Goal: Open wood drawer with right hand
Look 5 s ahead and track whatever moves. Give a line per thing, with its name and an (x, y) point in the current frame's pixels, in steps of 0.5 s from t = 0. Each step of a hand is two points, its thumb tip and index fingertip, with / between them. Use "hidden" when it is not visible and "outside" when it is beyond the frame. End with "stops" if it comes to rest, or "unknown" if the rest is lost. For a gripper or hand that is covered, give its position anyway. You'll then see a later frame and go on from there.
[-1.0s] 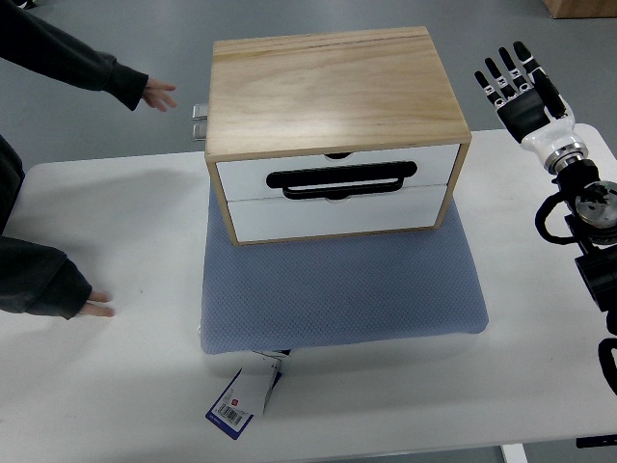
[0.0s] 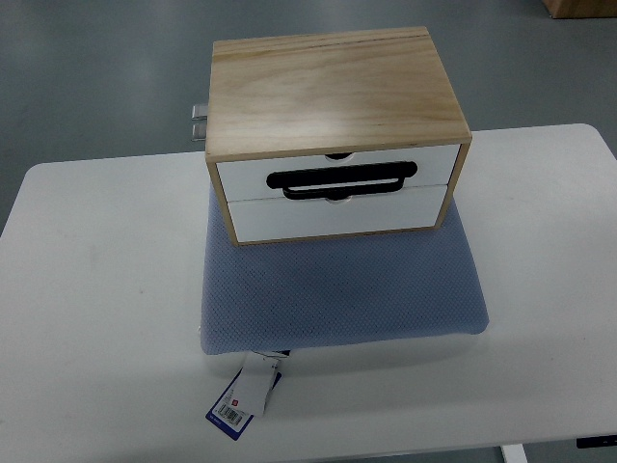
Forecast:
white-fronted wooden drawer with black handle: (332, 123) (332, 123) (332, 123) (332, 123) (332, 123) (333, 138) (336, 161) (341, 179) (344, 189) stops
black and white robot hand: outside (320, 106)/(273, 30) (287, 162)/(252, 90) (306, 218)/(274, 154) (344, 233)/(311, 173) (362, 255)/(322, 199) (378, 287)/(325, 237) (401, 307)/(336, 261) (400, 289)/(325, 242) (376, 243)/(295, 191) outside

